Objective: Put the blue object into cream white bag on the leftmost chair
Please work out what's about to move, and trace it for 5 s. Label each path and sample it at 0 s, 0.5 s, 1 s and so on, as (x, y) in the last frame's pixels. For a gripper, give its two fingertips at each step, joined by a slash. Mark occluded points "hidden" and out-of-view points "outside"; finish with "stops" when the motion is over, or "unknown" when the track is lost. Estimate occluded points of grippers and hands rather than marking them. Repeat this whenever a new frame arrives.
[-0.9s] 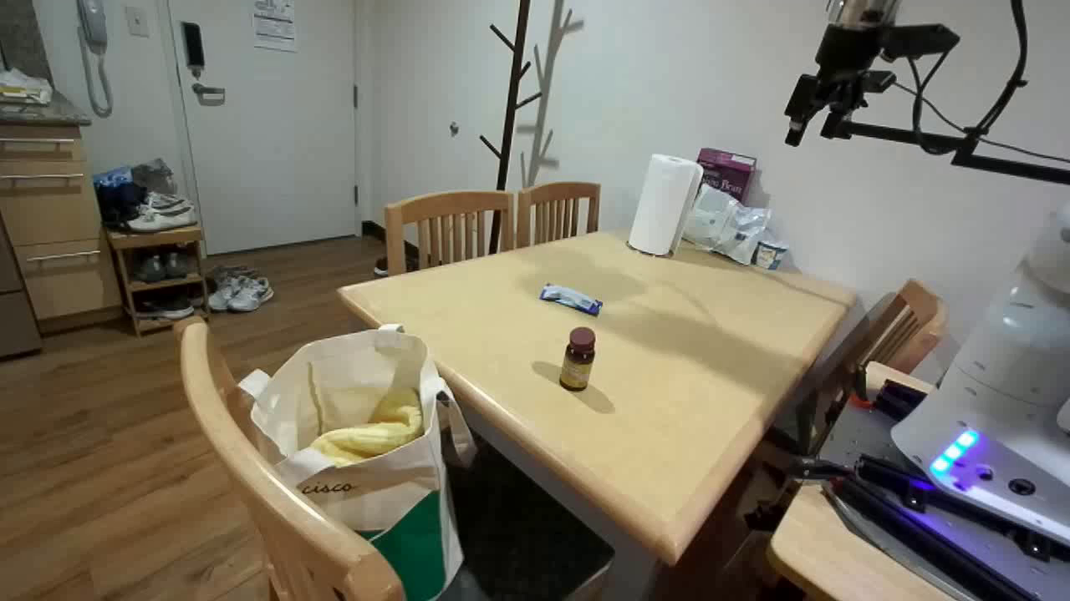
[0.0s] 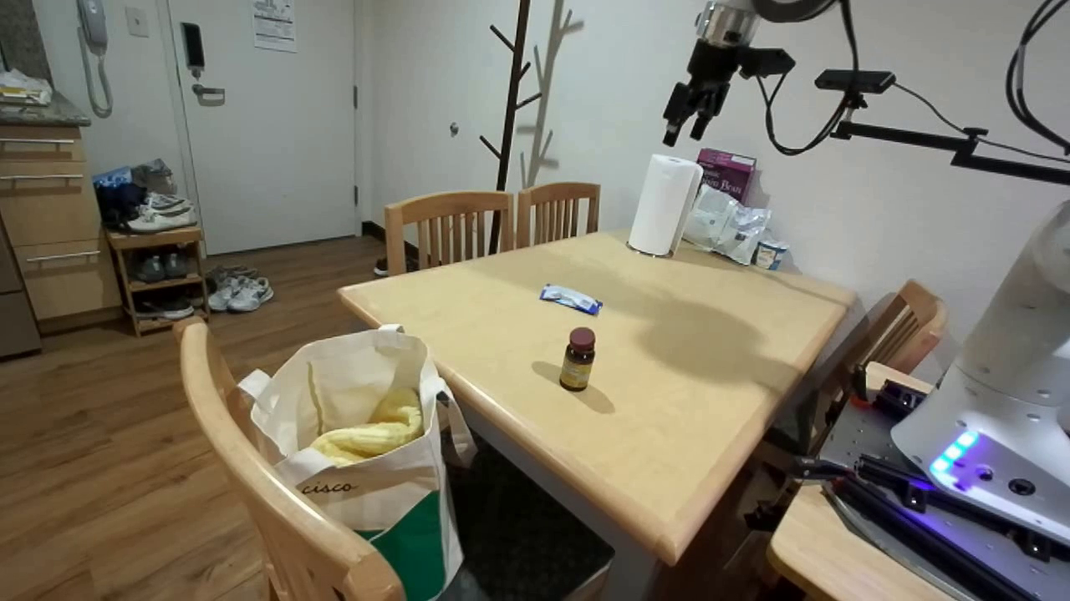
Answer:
blue and white snack packet: (570, 299) (570, 299) (570, 299) (570, 299) (570, 299) (570, 299) (568, 297) (558, 288) (548, 280) (531, 270) (500, 260)
gripper: (694, 139)/(669, 145) (678, 146)/(653, 152) (636, 199)/(618, 209) (605, 236)/(590, 250) (587, 247)/(571, 260) (591, 276)/(577, 289) (587, 290)/(576, 305) (585, 299)/(577, 311) (577, 296)/(573, 304) (540, 256)/(537, 263) (533, 253)/(531, 260)

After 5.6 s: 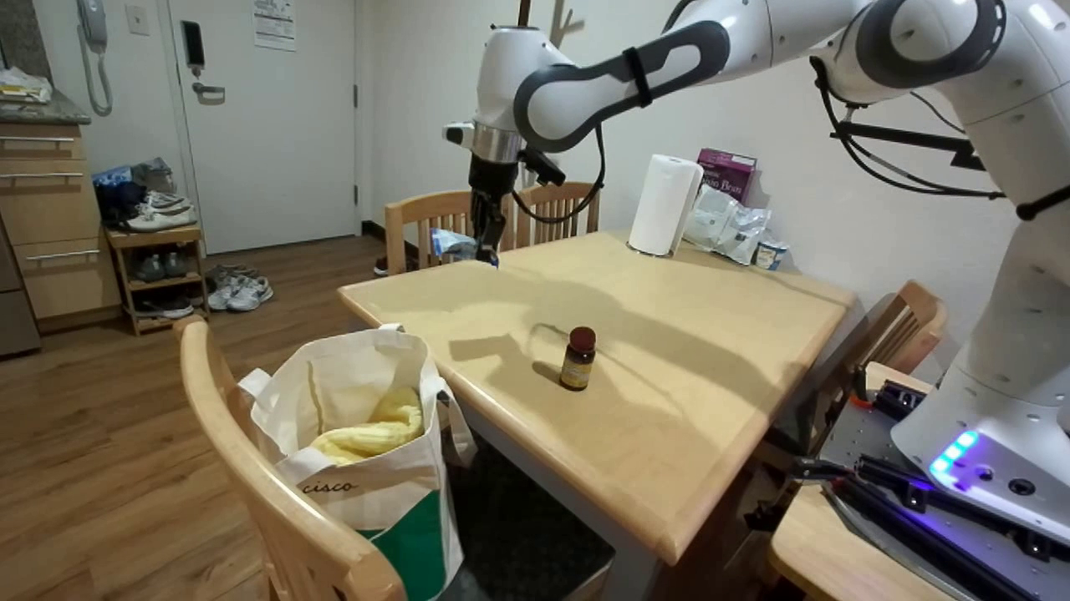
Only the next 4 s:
blue and white snack packet: (463, 247) (441, 249) (410, 259) (376, 324) (388, 362) (393, 361) hidden hidden hidden
gripper: (478, 250)/(482, 259) (461, 247)/(470, 257) (424, 255)/(436, 266) (380, 316)/(400, 325) (393, 359)/(415, 361) (380, 348)/(406, 348) (360, 313)/(416, 315) (402, 232)/(452, 247) (446, 269)/(487, 280)

